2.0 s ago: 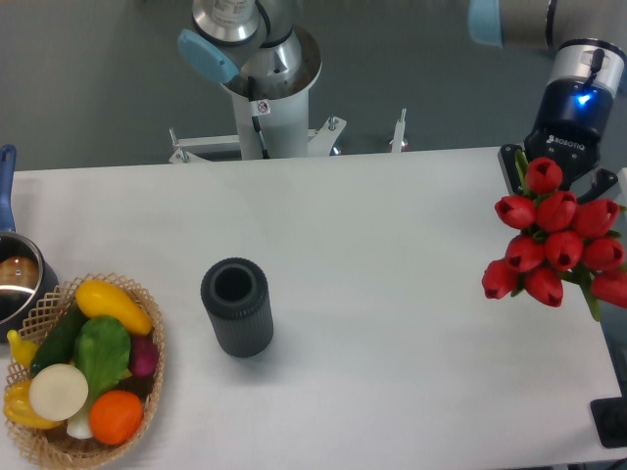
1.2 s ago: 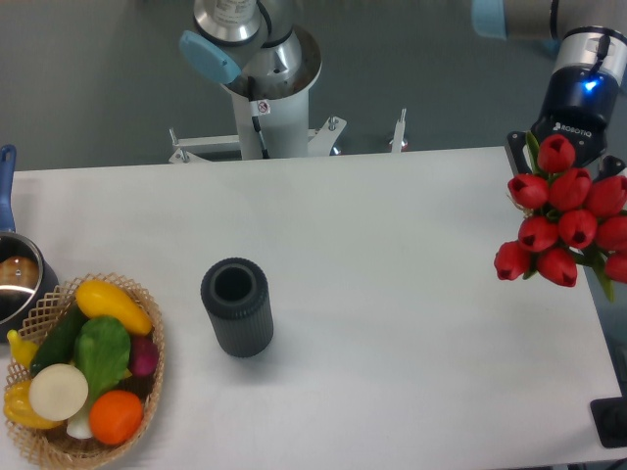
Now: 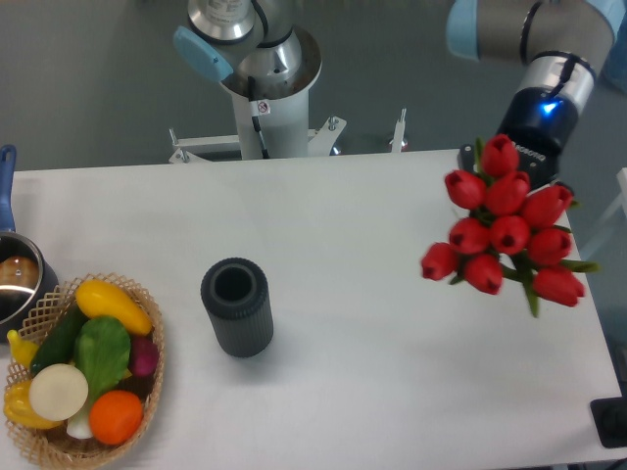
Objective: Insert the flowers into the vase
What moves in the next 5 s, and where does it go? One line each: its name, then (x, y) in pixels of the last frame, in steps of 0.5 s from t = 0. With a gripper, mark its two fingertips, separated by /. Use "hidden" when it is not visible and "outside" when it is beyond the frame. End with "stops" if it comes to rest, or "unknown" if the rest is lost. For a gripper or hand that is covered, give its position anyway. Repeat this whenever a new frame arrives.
red tulip bouquet: (506, 227) (391, 240) (317, 232) (252, 217) (220, 199) (210, 191) (215, 190) (218, 194) (219, 201) (219, 211) (218, 221)
gripper: (491, 248)/(474, 240) (394, 272)/(379, 261) (318, 291)/(305, 278) (261, 263)/(251, 249) (222, 253)/(213, 239) (214, 244)/(205, 232) (220, 244)/(211, 232) (224, 245)/(215, 233) (222, 251)/(213, 239) (221, 254)/(212, 242) (223, 264)/(214, 253)

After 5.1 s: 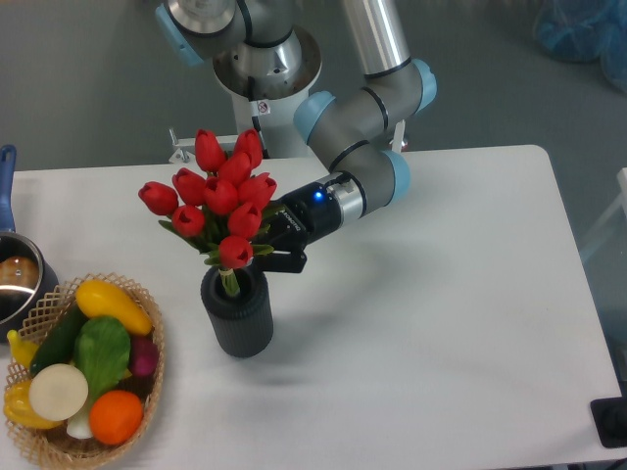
red tulip bouquet: (218, 222) (219, 230) (221, 237) (223, 242) (226, 247) (228, 250) (237, 250) (251, 250) (251, 258) (241, 257) (241, 256)
gripper: (223, 265)/(214, 253) (224, 272)/(215, 262) (228, 279)/(219, 268) (231, 281)/(222, 270) (233, 282)/(223, 271) (236, 287)/(224, 274) (237, 289)/(225, 275) (239, 291)/(224, 274) (244, 293)/(226, 274) (248, 293)/(223, 265) (251, 294)/(221, 261)

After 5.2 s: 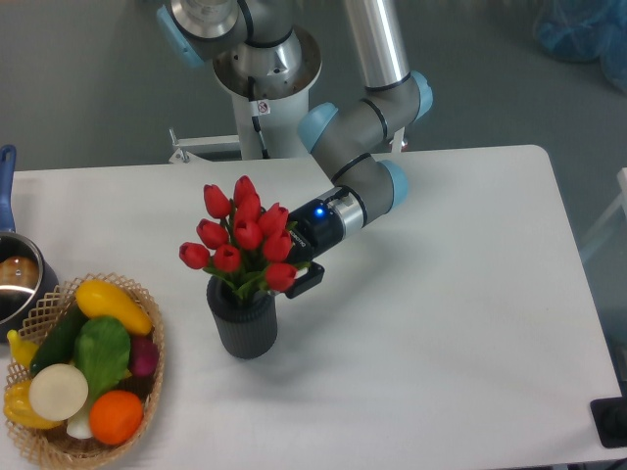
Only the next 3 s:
red tulip bouquet: (243, 256) (236, 257) (229, 257) (227, 258) (227, 258) (248, 269) (268, 280)
dark gray ribbed vase: (241, 310) (241, 310) (241, 310) (241, 310) (241, 310) (256, 321) (271, 331)
gripper: (253, 295)/(220, 259) (260, 297)/(221, 255) (278, 292)/(239, 253) (304, 294)/(266, 255) (376, 295)/(333, 261) (509, 257)/(451, 235) (576, 160)/(513, 152)

